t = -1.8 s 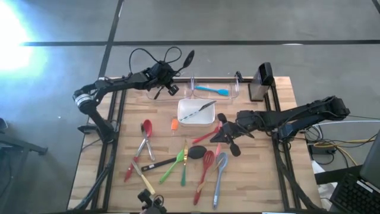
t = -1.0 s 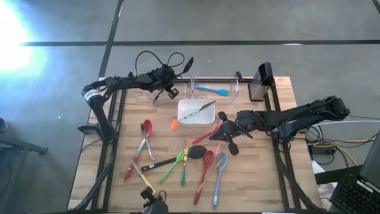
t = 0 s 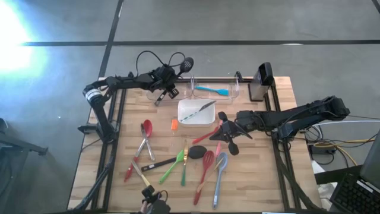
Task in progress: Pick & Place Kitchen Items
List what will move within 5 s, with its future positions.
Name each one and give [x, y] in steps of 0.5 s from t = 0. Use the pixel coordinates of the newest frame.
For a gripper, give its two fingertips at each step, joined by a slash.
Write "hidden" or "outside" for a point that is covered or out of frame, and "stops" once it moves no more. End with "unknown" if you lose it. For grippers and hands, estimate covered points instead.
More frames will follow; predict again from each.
silver table knife: [148, 143] [148, 143] [148, 143] [148, 143] [148, 143] [148, 143] [148, 143] [148, 142] [151, 141] [152, 141] [157, 139]
robot's left gripper: [170, 80]/[173, 83] [171, 74]/[174, 78] [169, 98]/[171, 103] [160, 125]/[161, 130] [149, 135]/[148, 139] [149, 140]/[147, 144] [150, 142]/[147, 146] [149, 144]/[146, 147] [150, 144]/[147, 147] [150, 145]/[149, 146] [151, 143]/[150, 144]

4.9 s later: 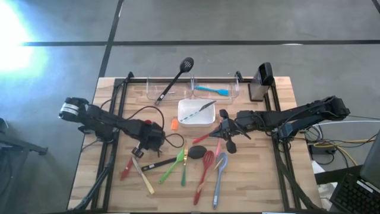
silver table knife: [154, 140] [165, 134] [180, 128] [190, 121] [192, 120] [189, 111] [183, 119] [179, 130] stops
robot's left gripper: [151, 144]/[150, 145] [152, 136]/[152, 137] [177, 124]/[176, 126] [191, 118]/[191, 119] [193, 118]/[193, 120] [191, 107]/[191, 109] [186, 119]/[185, 121] [180, 129]/[178, 130] [179, 130]/[177, 131] [179, 129]/[178, 131] [181, 128]/[180, 129]
robot's right gripper: [209, 136]/[209, 135] [209, 136]/[209, 135] [209, 136]/[209, 135] [208, 134]/[208, 134] [206, 124]/[206, 124] [206, 128]/[206, 121] [202, 131]/[201, 121] [188, 136]/[185, 127] [181, 136]/[178, 128] [180, 133]/[177, 128] [179, 132]/[177, 128]

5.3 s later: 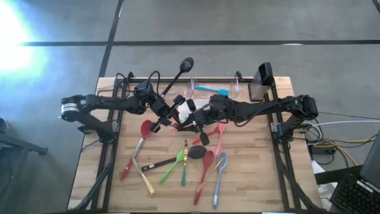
silver table knife: [179, 129] [191, 120] [202, 111] [205, 107] [198, 112] stops
robot's left gripper: [182, 127]/[180, 128] [185, 123]/[179, 129] [185, 116]/[180, 122] [188, 110]/[184, 116] [180, 107]/[175, 112] [175, 103]/[170, 110] [175, 104]/[170, 110] [175, 104]/[170, 110] [175, 104]/[170, 110] [171, 113]/[164, 118] [175, 113]/[171, 118]
robot's right gripper: [178, 131]/[178, 130] [183, 129]/[183, 128] [212, 103]/[212, 103] [208, 106]/[208, 106] [202, 107]/[202, 106] [202, 110]/[202, 109] [202, 111]/[202, 110] [202, 113]/[202, 112] [203, 113]/[201, 111] [208, 110]/[208, 107] [219, 129]/[219, 127]

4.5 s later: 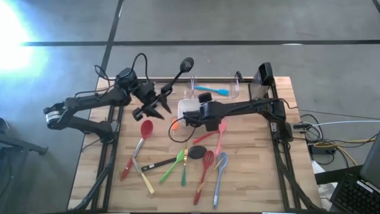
pink silicone spatula: [220, 137] [220, 137] [220, 137] [220, 137] [220, 137] [220, 137] [221, 137] [225, 134] [228, 125] [221, 111] [207, 106]
robot's left gripper: [171, 113]/[164, 118] [175, 113]/[171, 118] [175, 114]/[174, 118] [167, 118]/[167, 122] [165, 117]/[165, 121] [166, 117]/[165, 121] [166, 117]/[165, 122] [166, 117]/[165, 122] [166, 118]/[165, 122] [166, 118]/[165, 122] [169, 116]/[169, 120]
robot's right gripper: [208, 110]/[208, 107] [219, 129]/[219, 127] [227, 137]/[228, 135] [223, 141]/[227, 136] [218, 138]/[224, 134] [218, 138]/[224, 134] [220, 136]/[223, 135] [221, 131]/[221, 130] [227, 124]/[227, 124] [226, 103]/[226, 103] [204, 101]/[204, 100]

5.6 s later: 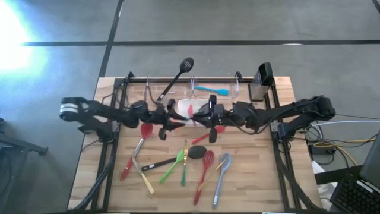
robot's left gripper: [188, 120]/[187, 125] [195, 121]/[192, 129] [196, 122]/[194, 129] [195, 125]/[195, 127] [192, 121]/[191, 122] [182, 114]/[182, 115] [175, 121]/[176, 123] [178, 124]/[178, 125] [178, 124]/[178, 125] [178, 124]/[178, 125] [179, 121]/[179, 125]
robot's right gripper: [191, 117]/[191, 116] [191, 117]/[191, 116] [188, 118]/[188, 117] [189, 118]/[189, 118] [208, 125]/[208, 121] [209, 123]/[210, 119] [203, 118]/[203, 114] [197, 123]/[197, 118] [197, 122]/[196, 115] [196, 113]/[195, 110] [203, 113]/[203, 113]

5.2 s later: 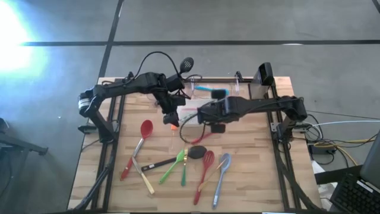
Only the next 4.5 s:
pink silicone spatula: [197, 109] [207, 88] [213, 82] [214, 82] [213, 85] stops
robot's left gripper: [177, 120]/[178, 126] [183, 112]/[183, 120] [199, 111]/[198, 120] [193, 114]/[192, 124] [178, 112]/[178, 122] stops
robot's right gripper: [214, 109]/[214, 108] [221, 92]/[221, 92] [224, 85]/[224, 85] [221, 88]/[222, 88] [219, 90]/[219, 90] [219, 92]/[219, 91] [218, 87]/[220, 83] [202, 104]/[202, 101] [190, 128]/[190, 128] [187, 132]/[187, 132]

